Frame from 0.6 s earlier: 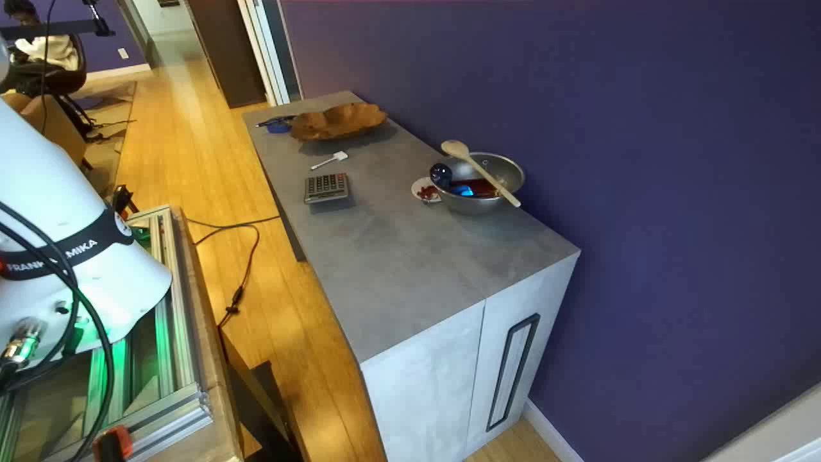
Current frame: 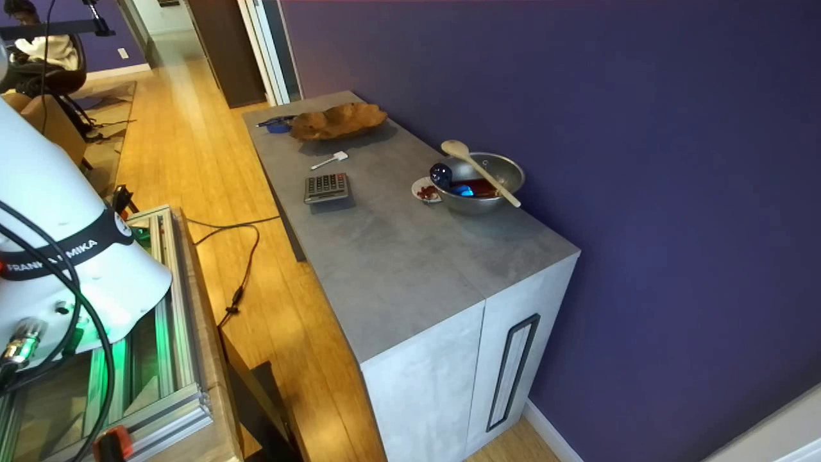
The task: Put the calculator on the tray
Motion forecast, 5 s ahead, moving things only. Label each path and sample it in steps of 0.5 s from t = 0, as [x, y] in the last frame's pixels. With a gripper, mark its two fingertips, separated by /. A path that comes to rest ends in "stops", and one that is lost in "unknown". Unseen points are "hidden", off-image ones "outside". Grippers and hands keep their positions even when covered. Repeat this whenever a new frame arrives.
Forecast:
grey calculator: [327, 189] [327, 189] [327, 189] [327, 189] [327, 189] hidden hidden [325, 184] [319, 159] [315, 136] [307, 114]
gripper: outside [327, 103]/[300, 74] [312, 168]/[288, 130] [313, 170]/[287, 131] [312, 199]/[292, 161] [327, 220]/[312, 184] [329, 207]/[320, 188] [320, 190]/[318, 185] [312, 151]/[308, 146] [313, 145]/[310, 140] [307, 101]/[306, 96]

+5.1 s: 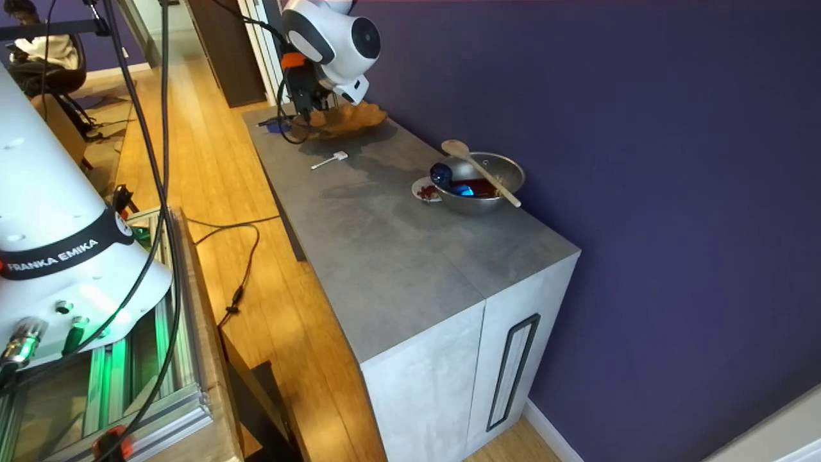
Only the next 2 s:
grey calculator: [304, 108] [324, 117] [339, 125] stops
gripper: [305, 99]/[304, 95] [325, 111]/[324, 106] [339, 120]/[339, 115] [347, 133]/[345, 119] [360, 133]/[347, 107]

